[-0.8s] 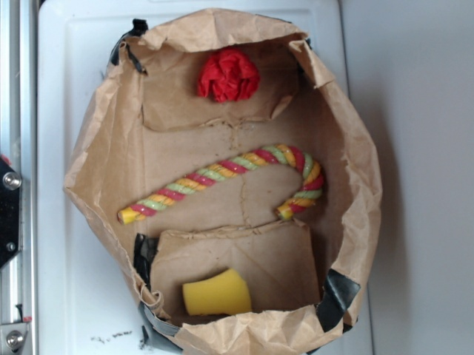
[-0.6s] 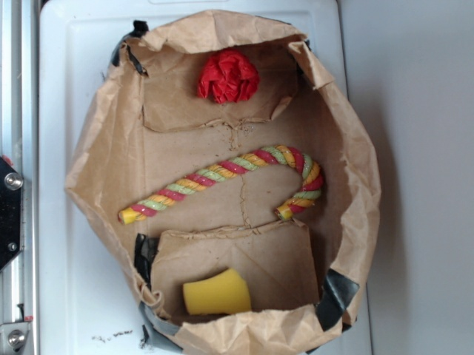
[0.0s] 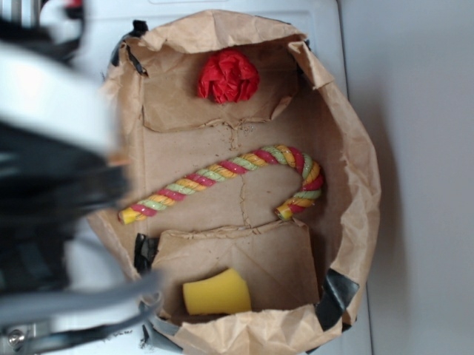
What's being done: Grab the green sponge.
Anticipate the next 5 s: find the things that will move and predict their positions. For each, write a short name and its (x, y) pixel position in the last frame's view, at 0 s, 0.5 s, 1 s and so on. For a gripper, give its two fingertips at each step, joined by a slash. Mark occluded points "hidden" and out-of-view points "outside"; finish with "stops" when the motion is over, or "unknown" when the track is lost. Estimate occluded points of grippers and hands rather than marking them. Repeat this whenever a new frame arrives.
black robot gripper: (30, 96)/(26, 237) (188, 100)/(181, 229) (241, 122)/(236, 229) (243, 159)/(232, 251) (241, 185)/(228, 270) (241, 185)/(228, 270) (256, 186)/(242, 271) (285, 189)/(270, 272) (285, 189)/(270, 272) (270, 203)/(256, 288) (238, 226)/(226, 311)

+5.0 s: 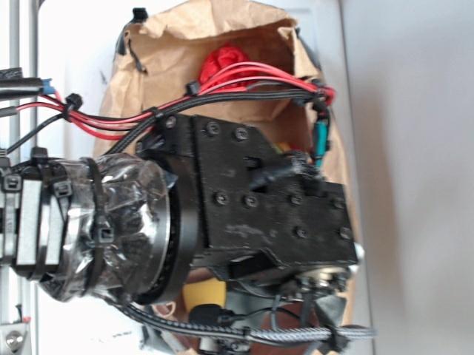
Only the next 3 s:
black robot gripper: (238, 226)/(226, 311) (231, 239)/(219, 313) (230, 259)/(221, 319) (233, 267)/(226, 312) (253, 250)/(246, 295) (242, 214)/(237, 263) (166, 229)/(160, 280)

